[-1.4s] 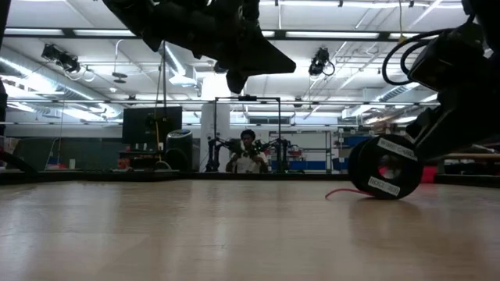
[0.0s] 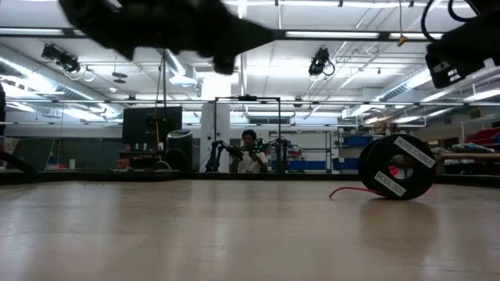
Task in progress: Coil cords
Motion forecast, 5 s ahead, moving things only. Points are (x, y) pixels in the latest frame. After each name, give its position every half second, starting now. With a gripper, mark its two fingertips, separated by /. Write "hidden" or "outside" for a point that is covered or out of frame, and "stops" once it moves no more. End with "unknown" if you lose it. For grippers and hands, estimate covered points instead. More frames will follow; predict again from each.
robot's left gripper: (280, 31)/(280, 31) (202, 53)/(202, 53) (199, 59)/(199, 59) (196, 74)/(196, 74) (153, 156)/(153, 156) (136, 147)/(136, 147) (124, 123)/(124, 123) (126, 85)/(126, 85) (125, 85)/(125, 85) (128, 70)/(128, 70) (129, 55)/(129, 55)
robot's right gripper: (439, 40)/(425, 49) (433, 105)/(424, 109) (436, 103)/(426, 108) (434, 82)/(425, 89) (437, 82)/(428, 88) (421, 83)/(414, 89) (393, 93)/(391, 97) (385, 81)/(386, 86) stops

